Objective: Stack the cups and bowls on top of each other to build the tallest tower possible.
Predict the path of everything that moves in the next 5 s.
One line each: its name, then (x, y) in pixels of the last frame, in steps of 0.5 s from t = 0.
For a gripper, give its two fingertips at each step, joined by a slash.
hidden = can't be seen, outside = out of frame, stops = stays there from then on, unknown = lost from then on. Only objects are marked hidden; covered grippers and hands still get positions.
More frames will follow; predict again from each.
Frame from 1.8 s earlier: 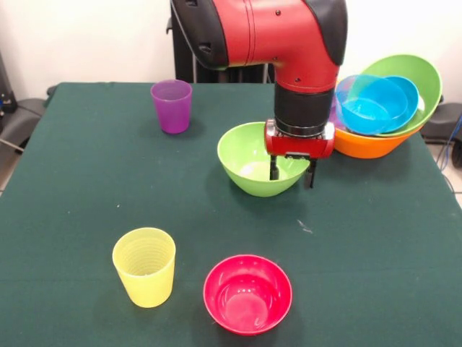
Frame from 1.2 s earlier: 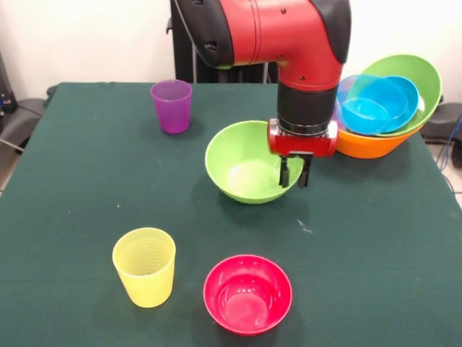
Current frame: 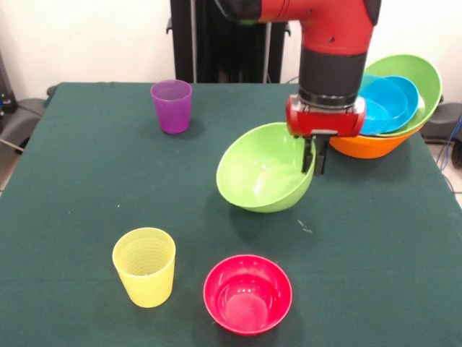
light green bowl: (266, 167) (288, 138) (318, 112) (329, 85) (320, 62) (338, 40) (373, 19) (369, 17) (365, 16) (352, 37) (338, 70)
translucent blue bowl: (371, 104) (371, 104) (371, 104) (371, 104) (371, 104) (371, 104) (371, 104) (371, 104) (371, 104) (369, 106) (372, 136)
gripper: (313, 177)/(313, 177) (338, 146)/(338, 146) (368, 121)/(368, 121) (380, 92)/(380, 92) (367, 70)/(367, 70) (386, 45)/(386, 45) (417, 22)/(417, 22) (415, 19)/(415, 19) (411, 19)/(411, 19) (413, 18)/(403, 17) (424, 18)/(398, 14)

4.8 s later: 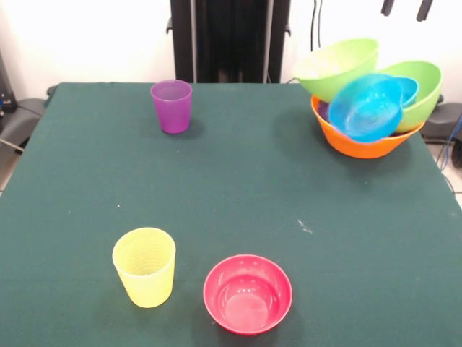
translucent blue bowl: (366, 108) (381, 178) (393, 233) (393, 227) (387, 228) (384, 231) stops
gripper: (420, 20)/(393, 15) (436, 19)/(409, 15) (447, 23)/(418, 19) (454, 32)/(425, 28) (448, 61)/(417, 54) (441, 113)/(408, 103) (447, 147)/(411, 137) (401, 151)/(366, 142) (267, 125)/(234, 117) (110, 103)/(83, 93) (80, 110)/(55, 100)

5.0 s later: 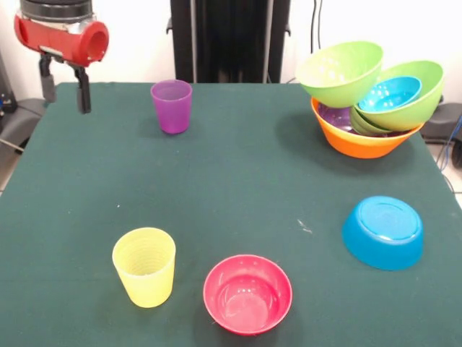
gripper: (82, 111)/(57, 102) (131, 115)/(106, 108) (171, 101)/(145, 96) (171, 100)/(146, 95) (193, 116)/(165, 111) (266, 164)/(234, 160) (342, 233)/(306, 230) (381, 303)/(343, 298) (394, 301)/(356, 296) (407, 266)/(365, 260) (424, 217)/(375, 212)

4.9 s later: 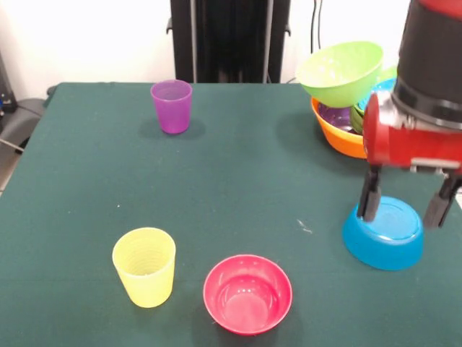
gripper: (426, 231)/(378, 225) (391, 178)/(343, 173) (311, 164)/(268, 159) (281, 188)/(240, 182) (315, 198)/(274, 193) (362, 202)/(318, 196) (354, 238)/(309, 231) (348, 278)/(304, 270) (353, 309)/(310, 301) (364, 323)/(321, 315) (363, 329)/(320, 321)

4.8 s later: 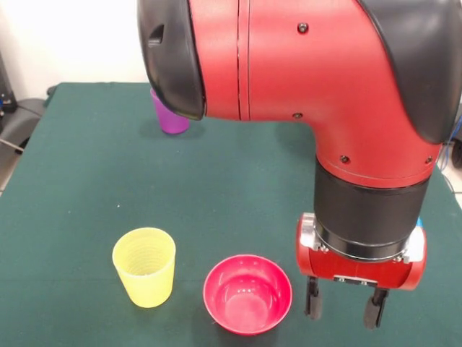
pink bowl: (248, 295) (248, 295) (248, 295) (248, 295) (248, 295) (248, 295) (249, 294) (256, 283) (260, 263) (256, 263) (256, 263)
gripper: (366, 325)/(323, 317) (357, 328)/(314, 320) (330, 327)/(285, 320) (305, 321)/(257, 314) (308, 307)/(262, 302) (296, 309)/(255, 307) (262, 336)/(226, 335) (263, 333)/(229, 332) (276, 320)/(243, 320) (288, 298)/(254, 300) (291, 291)/(256, 293)

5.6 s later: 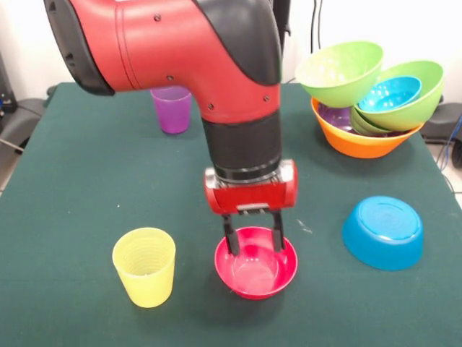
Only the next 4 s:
pink bowl: (256, 263) (256, 263) (256, 263) (258, 262) (267, 262) (267, 273) (284, 280) (329, 222) (391, 101)
gripper: (279, 255)/(246, 257) (246, 224)/(213, 226) (235, 218)/(201, 220) (241, 233)/(209, 235) (250, 272)/(220, 274) (244, 293)/(239, 293) (250, 295)/(250, 295) (289, 240)/(289, 240) (349, 125)/(349, 125)

